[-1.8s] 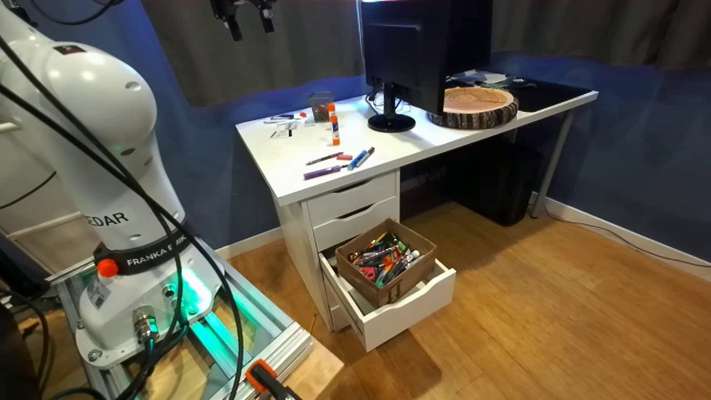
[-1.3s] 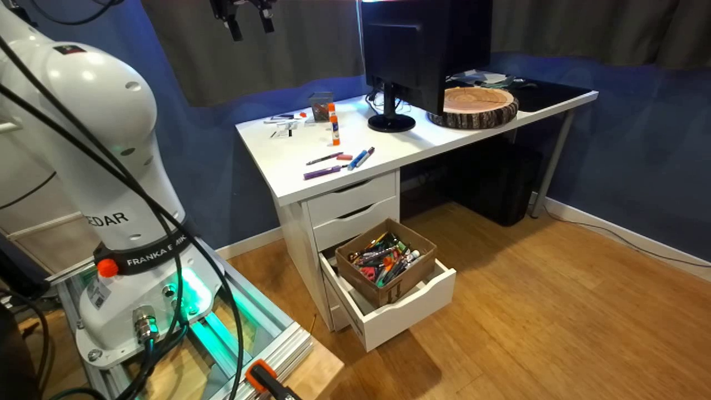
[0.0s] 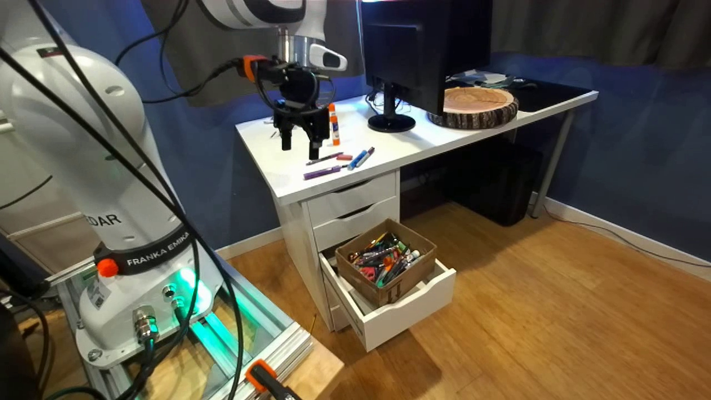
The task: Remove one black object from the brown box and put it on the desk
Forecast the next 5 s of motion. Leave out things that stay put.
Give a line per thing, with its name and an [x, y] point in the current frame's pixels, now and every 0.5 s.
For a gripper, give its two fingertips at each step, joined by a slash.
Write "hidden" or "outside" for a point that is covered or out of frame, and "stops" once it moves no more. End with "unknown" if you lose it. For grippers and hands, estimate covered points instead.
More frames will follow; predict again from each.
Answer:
gripper: [315, 158]/[289, 150] [338, 179]/[311, 171] [346, 184]/[318, 177] [361, 199]/[331, 198] [380, 213]/[349, 212] [390, 216]/[361, 214] [389, 222]/[360, 220] [396, 238]/[368, 235] [402, 241]/[375, 238] [402, 241]/[376, 239] [402, 243]/[381, 242]

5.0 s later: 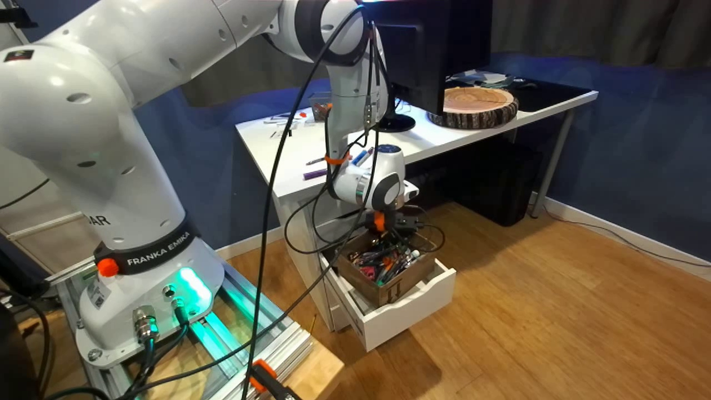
black and green tape dispenser: [388, 251] [388, 251] [388, 247] [388, 242] [388, 234] [382, 207] [372, 157] [349, 121] [347, 123] [346, 129] [349, 137]
gripper: [402, 243]/[381, 242] [399, 241]/[380, 240] [395, 241]/[381, 240] [398, 240]/[383, 239] [395, 231]/[379, 230] [392, 211]/[375, 210] [385, 158]/[367, 158] [358, 122]/[342, 123] [359, 122]/[342, 124] [352, 128]/[338, 131] [359, 137]/[345, 140]

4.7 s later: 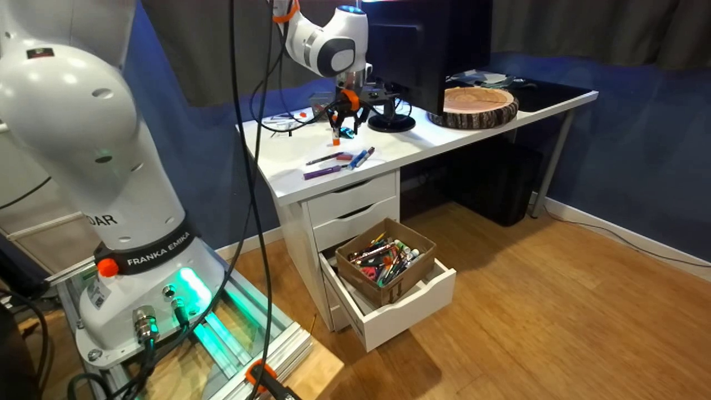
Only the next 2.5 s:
black and green tape dispenser: [347, 133] [352, 140] [351, 143] stops
gripper: [355, 133]/[341, 136] [360, 140]/[347, 142] [359, 142]/[346, 145] [356, 131]/[333, 135] [361, 119]/[333, 119] [349, 131]/[315, 125]

